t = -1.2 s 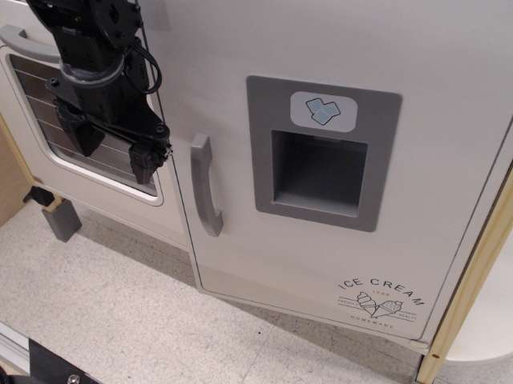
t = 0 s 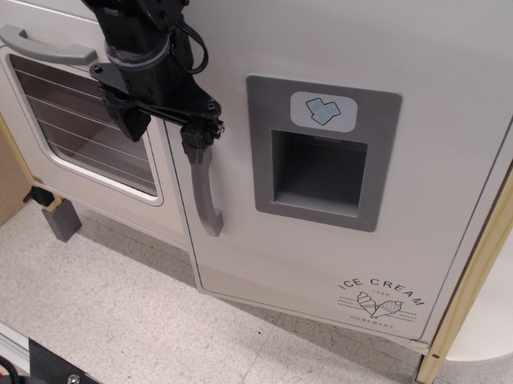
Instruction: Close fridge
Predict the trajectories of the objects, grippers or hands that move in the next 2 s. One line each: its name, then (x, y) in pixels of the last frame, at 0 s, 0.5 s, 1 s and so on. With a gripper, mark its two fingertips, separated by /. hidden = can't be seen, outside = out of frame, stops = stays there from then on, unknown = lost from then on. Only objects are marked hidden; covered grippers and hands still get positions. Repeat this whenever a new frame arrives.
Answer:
white toy fridge door: (329, 154) (330, 151) (334, 143) (337, 138) (337, 138)
black robot gripper: (135, 141)/(196, 163) (149, 121)/(209, 142) (163, 105)/(223, 122) (173, 93)/(233, 108) (173, 93)/(233, 108)

